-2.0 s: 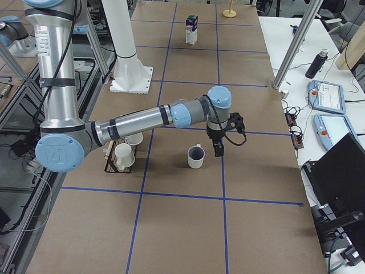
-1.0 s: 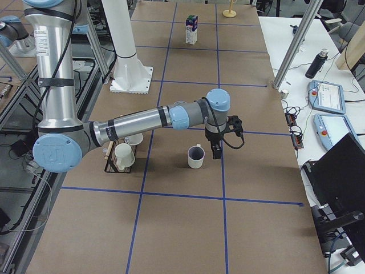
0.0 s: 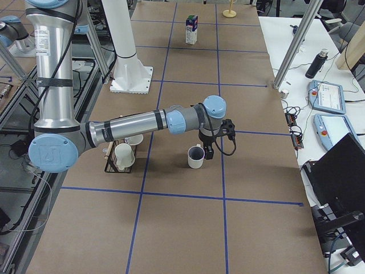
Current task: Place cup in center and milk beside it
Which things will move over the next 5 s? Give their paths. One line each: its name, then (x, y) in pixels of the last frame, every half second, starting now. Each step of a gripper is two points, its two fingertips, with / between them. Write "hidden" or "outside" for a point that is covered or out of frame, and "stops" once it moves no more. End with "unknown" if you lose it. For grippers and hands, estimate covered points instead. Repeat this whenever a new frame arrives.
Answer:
white mug with dark interior: (196, 157) (196, 157) (196, 157) (196, 157) (197, 153) (202, 132) (208, 107) (209, 96) (210, 84) (211, 77) (211, 78)
robot's right gripper: (204, 140)/(208, 157) (199, 144)/(202, 161) (196, 150)/(199, 166) (196, 156)/(199, 170) (198, 160)/(199, 164) (203, 147)/(203, 148) (212, 107)/(212, 107) (214, 82)/(215, 83) (215, 76)/(215, 77) stops

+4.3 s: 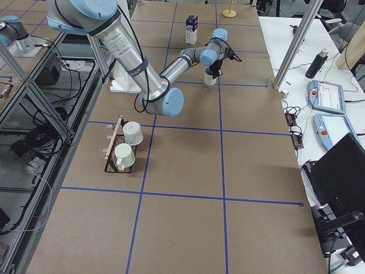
robot's left gripper: outside/(205, 5) outside/(205, 4) outside/(205, 4) outside/(205, 4) outside/(205, 4) (201, 5)/(199, 10) (197, 12)/(194, 17) (197, 14)/(194, 20) stops
robot's right gripper: (214, 78)/(214, 78) (215, 78)/(216, 78) (216, 79)/(216, 80) (214, 78)/(217, 81) (222, 69)/(229, 78) (224, 83)/(231, 93) (221, 103)/(226, 115) (220, 108)/(225, 120) stops

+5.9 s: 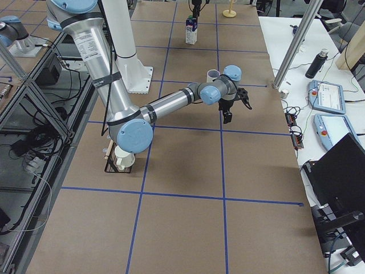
blue and white milk carton: (192, 30) (192, 30) (192, 30) (192, 30) (193, 30) (197, 31) (202, 40) (208, 49) (213, 55) (218, 62) (219, 62)
robot's left gripper: (197, 18)/(194, 23) (194, 20)/(192, 25) (194, 21)/(192, 26) (194, 21)/(192, 26) (193, 22)/(192, 26) (195, 20)/(195, 24) (201, 28)/(202, 33) (210, 40)/(211, 45) (217, 49)/(218, 54) (219, 52)/(221, 57) (221, 53)/(222, 58)
robot's right gripper: (220, 111)/(225, 123) (221, 113)/(226, 126) (222, 115)/(227, 127) (223, 116)/(227, 129) (224, 117)/(228, 130) (227, 130)/(233, 145) (218, 158)/(224, 175) (212, 165)/(217, 183) stops

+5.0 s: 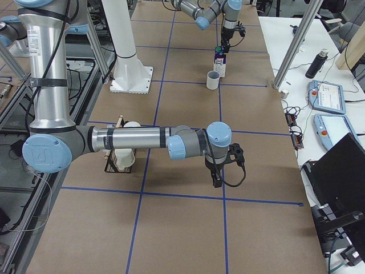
robot's left gripper: (221, 53)/(222, 58) (222, 50)/(224, 57) (221, 34)/(223, 40) (214, 19)/(215, 25) (211, 6)/(210, 12) outside/(206, 4) outside/(204, 3) stops
robot's right gripper: (211, 165)/(215, 184) (211, 165)/(216, 183) (212, 164)/(217, 183) (212, 163)/(217, 181) (213, 163)/(218, 182) (212, 164)/(218, 182) (213, 163)/(219, 181) (214, 160)/(220, 178) (215, 156)/(221, 174) stops

